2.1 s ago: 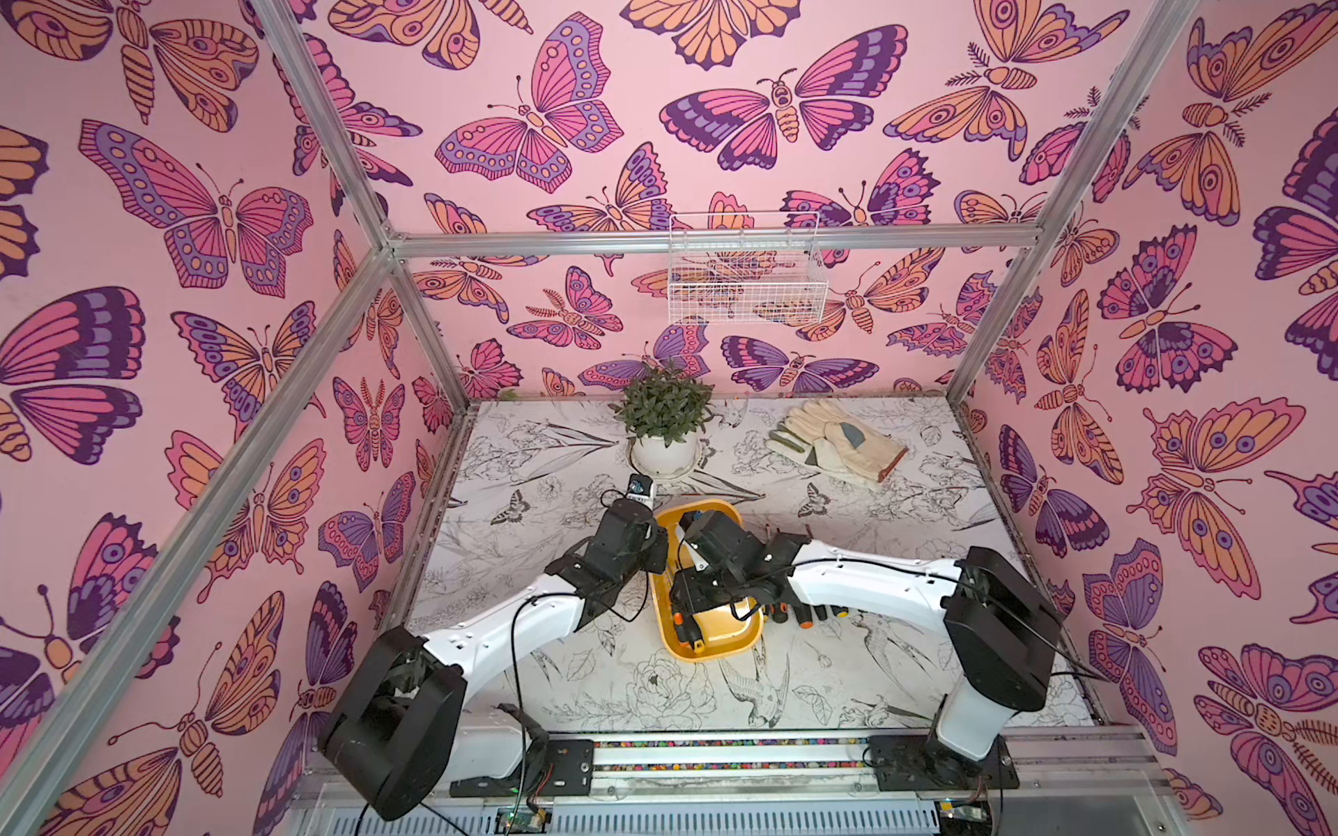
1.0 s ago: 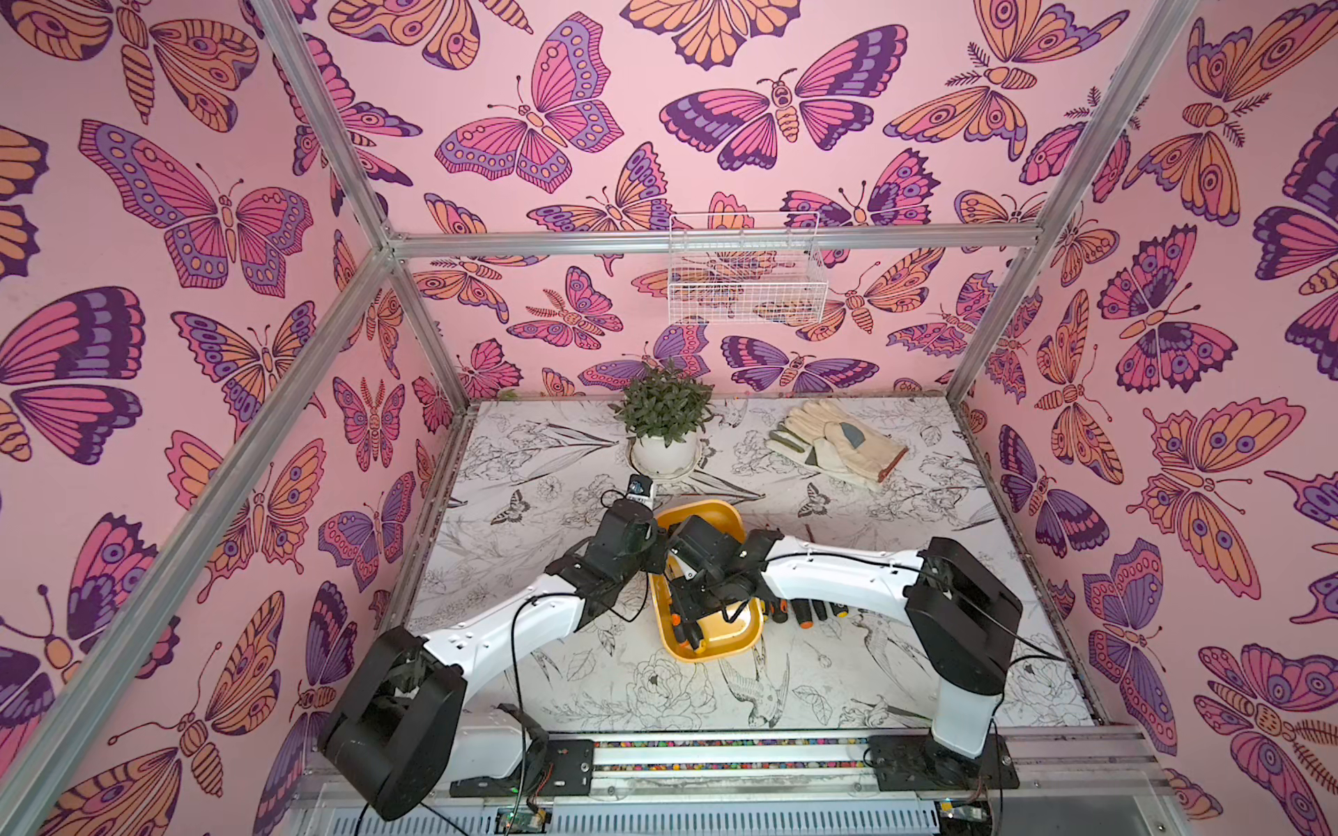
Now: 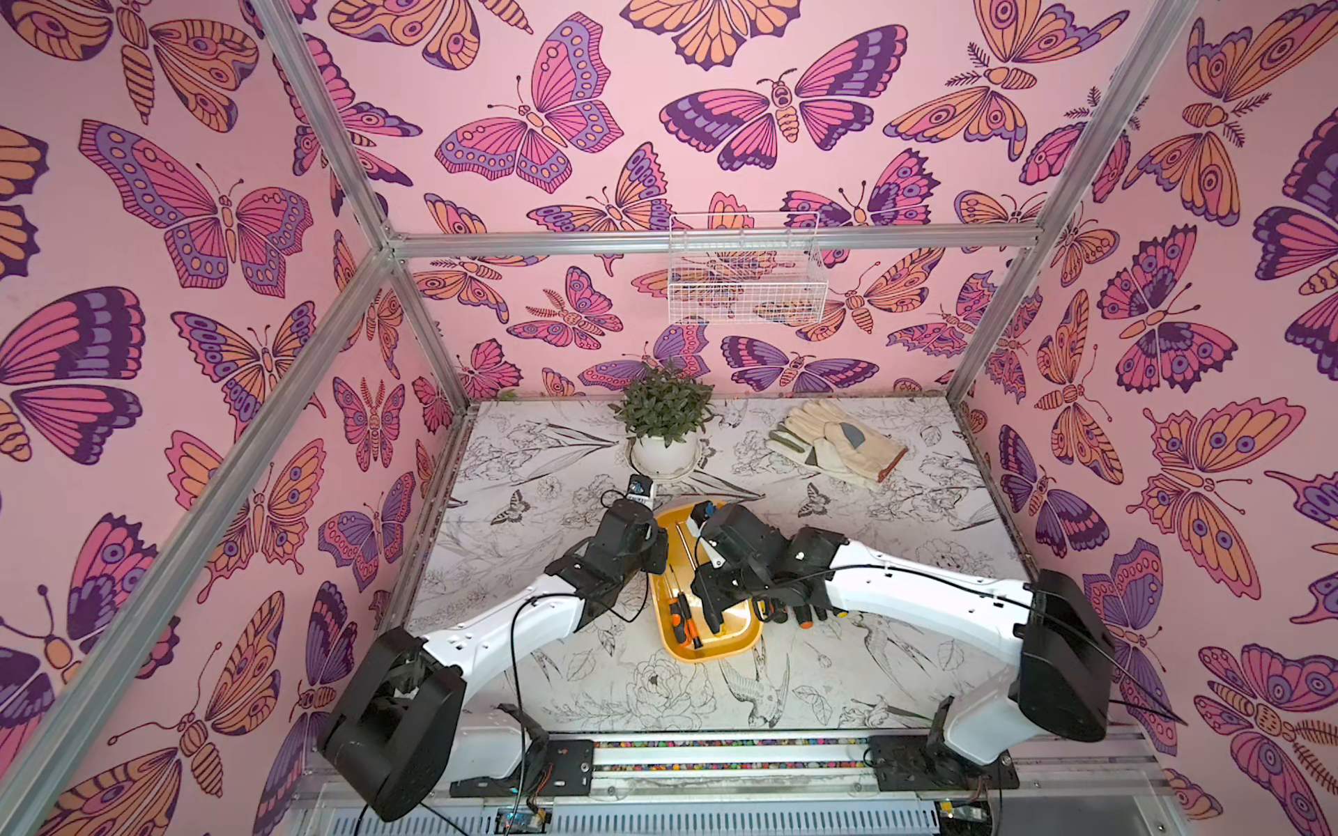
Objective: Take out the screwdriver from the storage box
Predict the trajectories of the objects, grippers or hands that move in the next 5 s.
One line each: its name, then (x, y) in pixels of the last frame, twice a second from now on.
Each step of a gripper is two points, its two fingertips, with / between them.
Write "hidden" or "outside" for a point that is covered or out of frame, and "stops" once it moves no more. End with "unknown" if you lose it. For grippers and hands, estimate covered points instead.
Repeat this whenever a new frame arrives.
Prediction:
black screwdriver with yellow cap: (705, 587) (746, 579) (814, 574) (881, 569) (895, 568) (893, 566) (889, 564) (880, 571) stops
robot's right gripper: (693, 589)/(704, 584) (734, 576)/(745, 571) (822, 565)/(835, 562) (878, 558)/(891, 558) (885, 556)/(899, 555) (881, 558)/(894, 558) (879, 560)/(892, 559) (871, 566)/(883, 566) stops

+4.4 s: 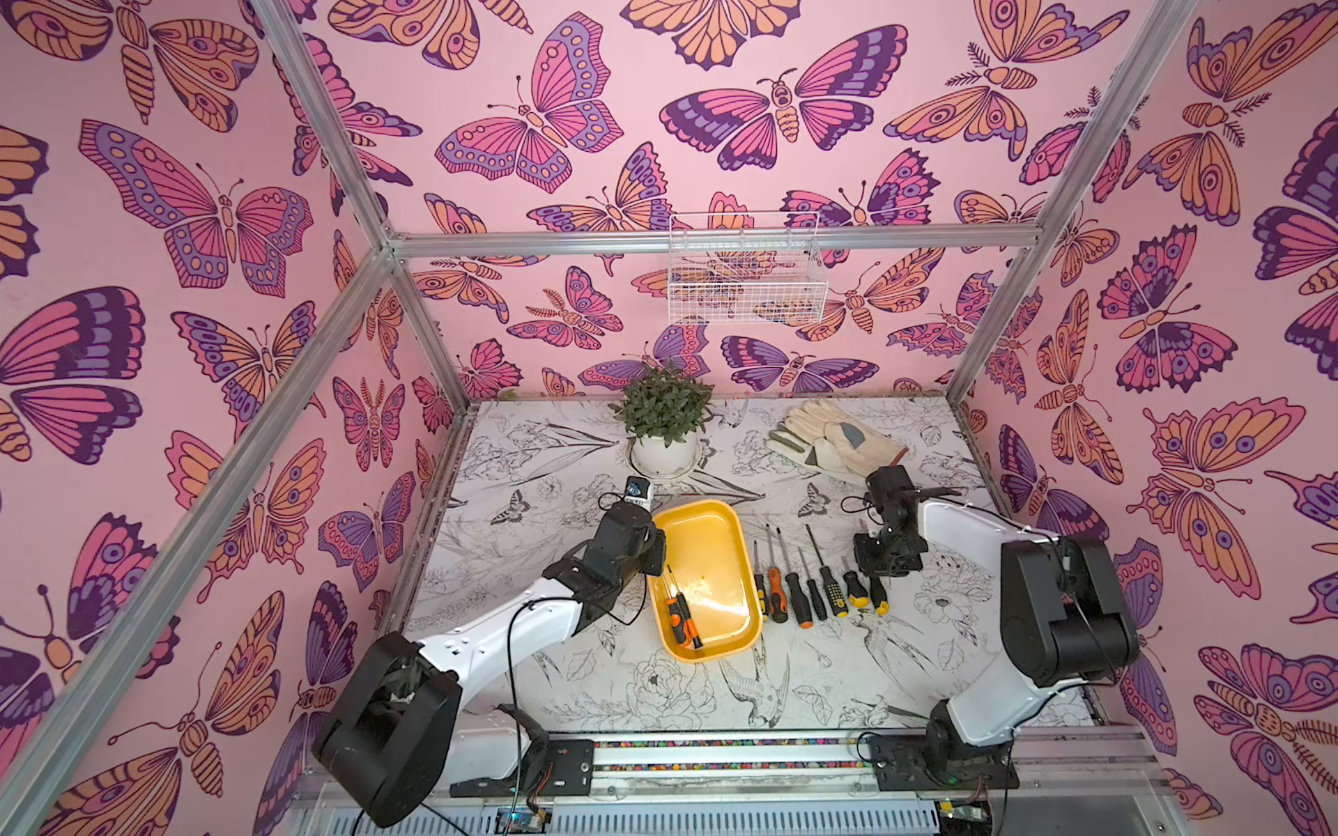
robot's right gripper: (864, 573)/(876, 573) (864, 573)/(877, 573) (863, 569)/(880, 569) (858, 545)/(882, 548) (809, 552)/(836, 549) (759, 579)/(788, 570) (716, 589)/(743, 580) (708, 600)/(734, 589) (718, 577)/(747, 566) (666, 597)/(692, 583) (654, 602)/(679, 589)

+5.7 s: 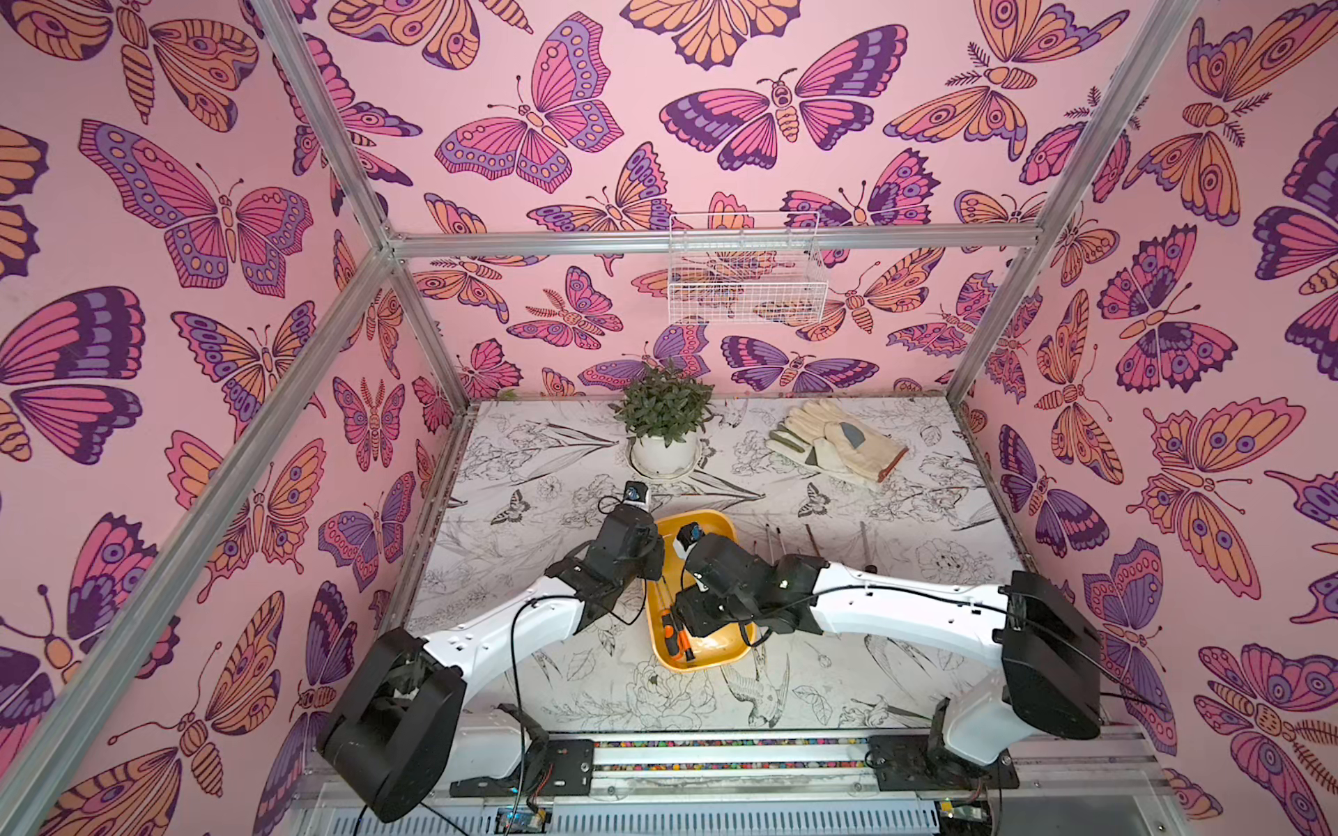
yellow storage box: (696, 589) (698, 589) (696, 585) (689, 578) (683, 575) (681, 572) (676, 567) (673, 562) (671, 560) (673, 560) (682, 572)
slim black screwdriver with orange band: (679, 625) (679, 625) (678, 622) (672, 614) (668, 609) (669, 604) (671, 596) (671, 591) (673, 589) (677, 589) (690, 584)
orange and black screwdriver: (667, 619) (667, 619) (665, 616) (657, 605) (651, 601) (650, 597) (649, 595) (654, 593) (652, 591) (654, 594) (665, 606)
robot's left gripper: (646, 537)/(651, 538) (646, 537)/(651, 538) (645, 534)/(650, 535) (636, 526)/(641, 527) (629, 526)/(634, 526) (626, 525)/(631, 525) (619, 524)/(625, 524) (614, 523)/(619, 523) (613, 523)/(618, 522) (615, 523)/(620, 522) (627, 529)/(632, 529)
robot's right gripper: (674, 612)/(698, 599) (676, 622)/(700, 611) (674, 618)/(695, 611) (669, 617)/(686, 611) (661, 611)/(678, 606) (661, 606)/(679, 600) (660, 601)/(676, 595) (666, 590)/(677, 588) (669, 586)/(678, 584) (676, 584)/(681, 583) (685, 585)/(689, 583)

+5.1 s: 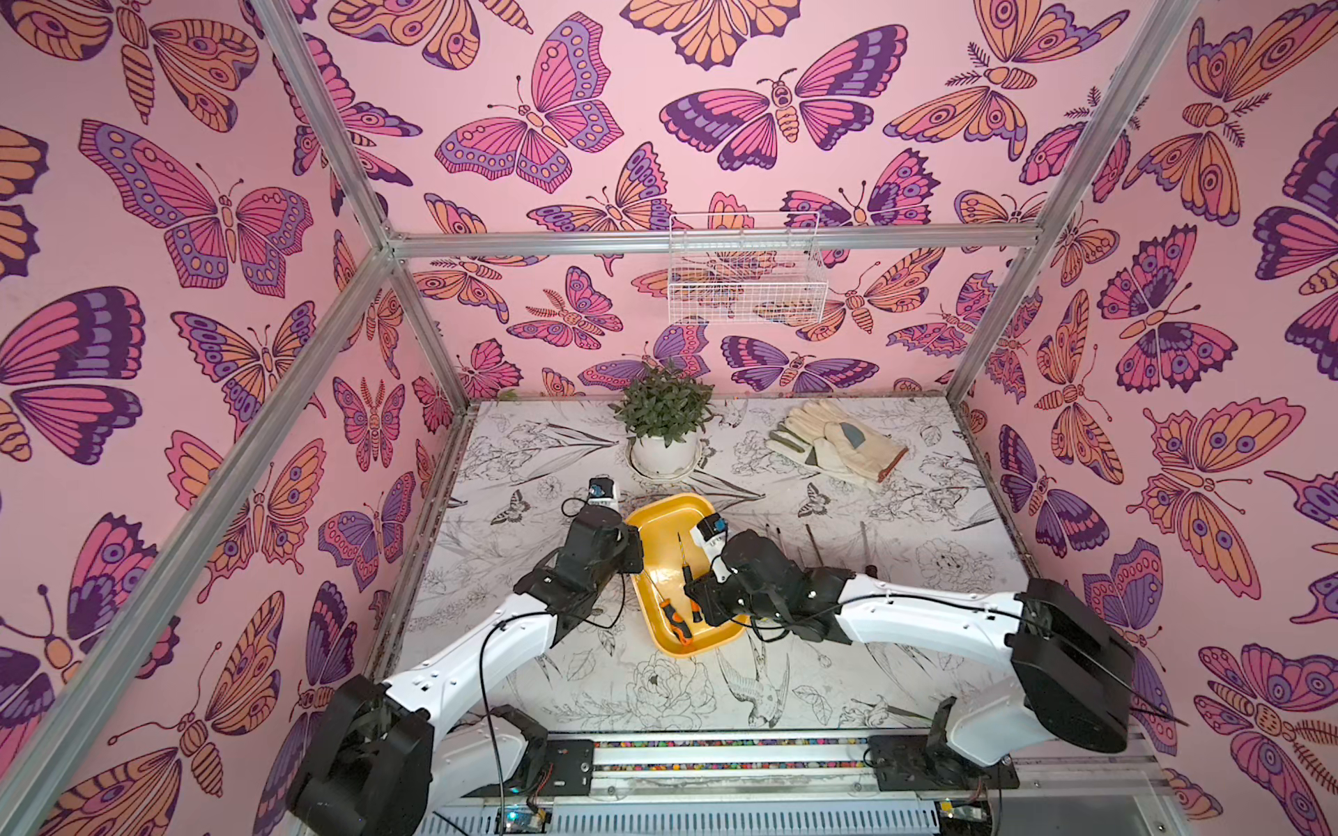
slim black screwdriver with orange band: (692, 583) (740, 579) (842, 557) (892, 551) (899, 553) (896, 558) (888, 566) stops
robot's right gripper: (686, 590)/(690, 587) (732, 574)/(737, 572) (848, 542)/(854, 542) (892, 556)/(898, 556) (895, 555)/(901, 556) (892, 561)/(898, 562) (884, 571)/(890, 571) (882, 573)/(888, 574) (879, 574)/(890, 575) (879, 568)/(894, 569) (875, 541)/(893, 543)

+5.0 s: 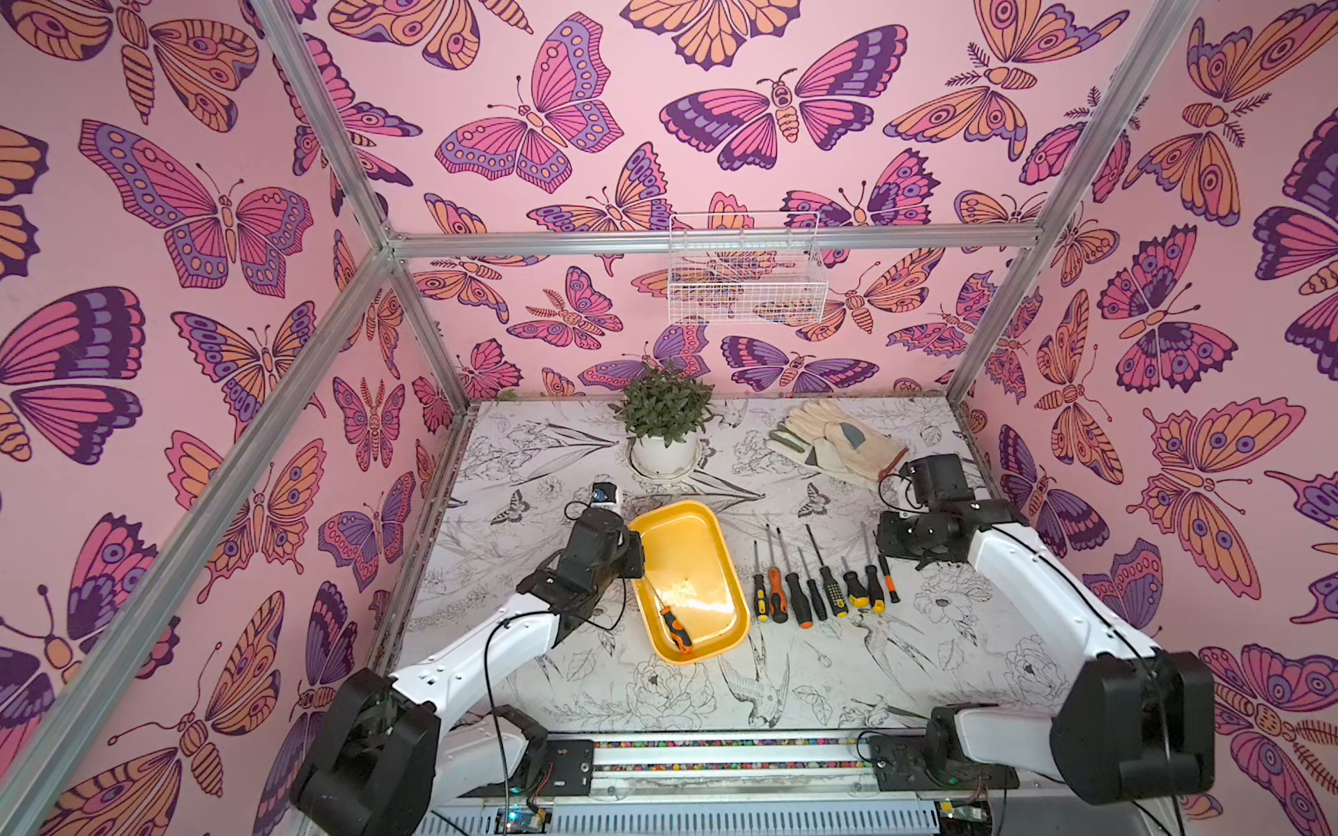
orange and black screwdriver: (669, 617) (669, 617) (671, 619) (671, 619) (671, 619) (671, 618) (671, 614) (677, 611) (683, 608) (690, 608) (686, 596)
robot's right gripper: (875, 541)/(893, 543) (800, 555)/(822, 552) (732, 590)/(752, 580) (671, 604)/(691, 591) (673, 622)/(692, 610) (663, 625)/(683, 614) (664, 623)/(683, 610) (676, 617)/(692, 608) (681, 614)/(690, 608) (685, 616)/(694, 610) (673, 602)/(682, 597)

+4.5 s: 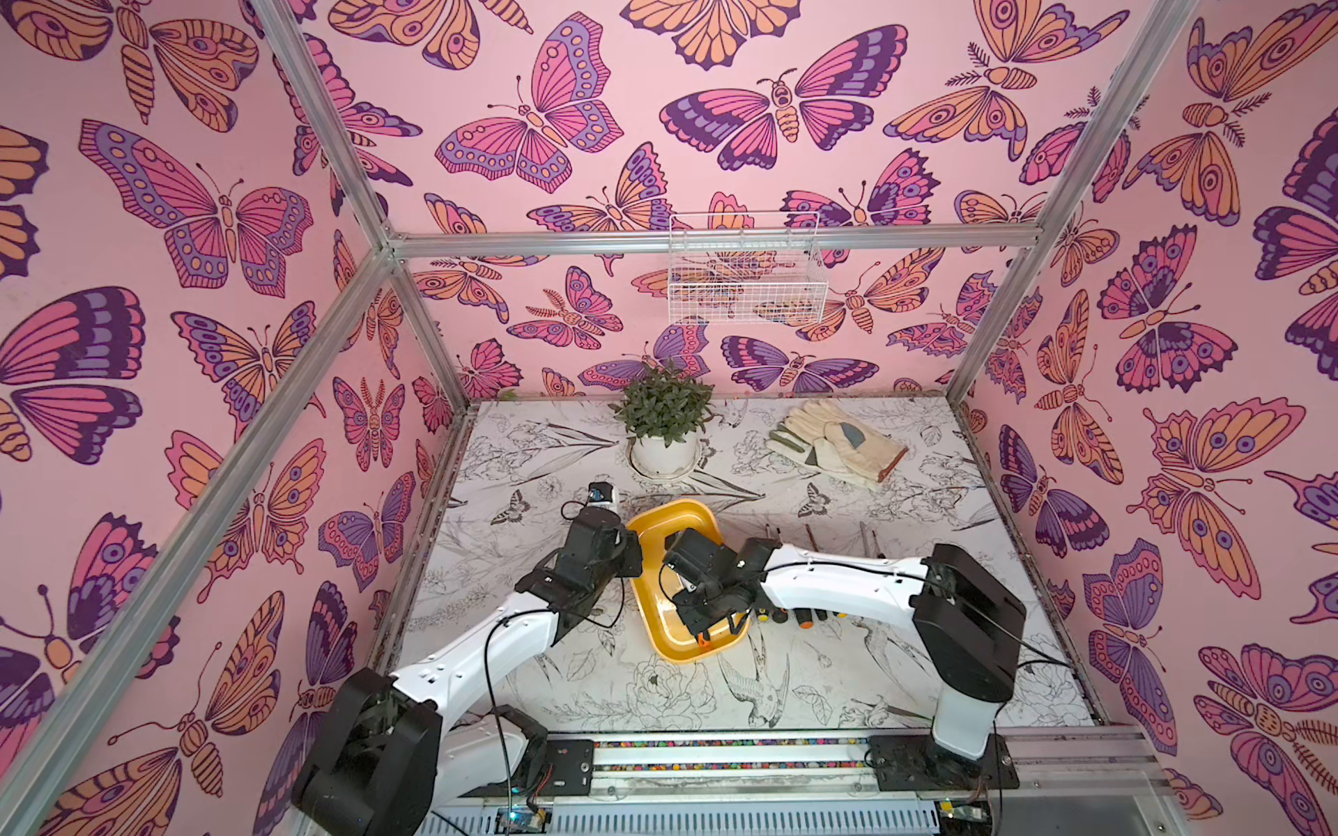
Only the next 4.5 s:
orange and black screwdriver: (690, 608) (686, 596) (777, 575) (858, 559) (892, 557) stops
robot's right gripper: (685, 616)/(694, 610) (673, 602)/(682, 597) (734, 568)/(743, 563) (856, 552)/(867, 551) (889, 559)/(901, 558) (902, 555)/(913, 554) (902, 558)/(914, 557) stops

